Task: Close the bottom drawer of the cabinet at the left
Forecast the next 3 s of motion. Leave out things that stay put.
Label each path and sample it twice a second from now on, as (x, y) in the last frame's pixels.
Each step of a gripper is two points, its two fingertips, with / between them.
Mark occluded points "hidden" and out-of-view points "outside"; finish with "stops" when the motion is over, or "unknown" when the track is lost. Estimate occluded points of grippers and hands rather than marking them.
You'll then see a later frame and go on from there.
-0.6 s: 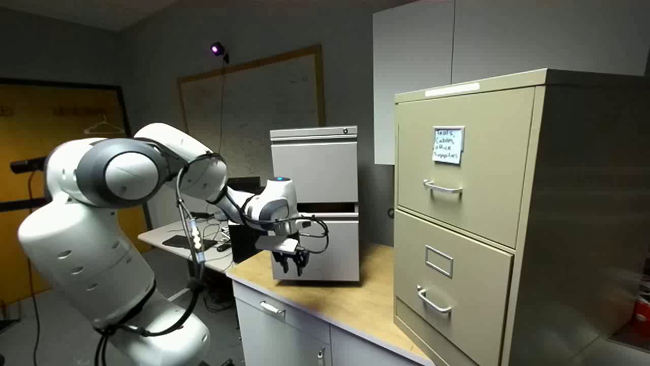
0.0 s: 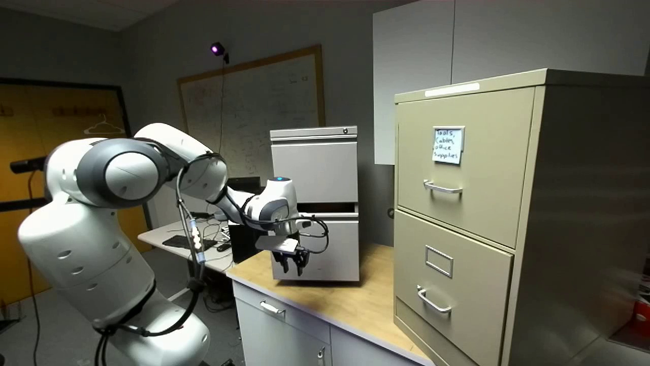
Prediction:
gripper: (300, 274)/(287, 272) (301, 275)/(286, 272) (307, 267)/(286, 264) (315, 242)/(299, 242) (322, 235)/(318, 235) (315, 229)/(314, 229) (317, 221)/(316, 221)

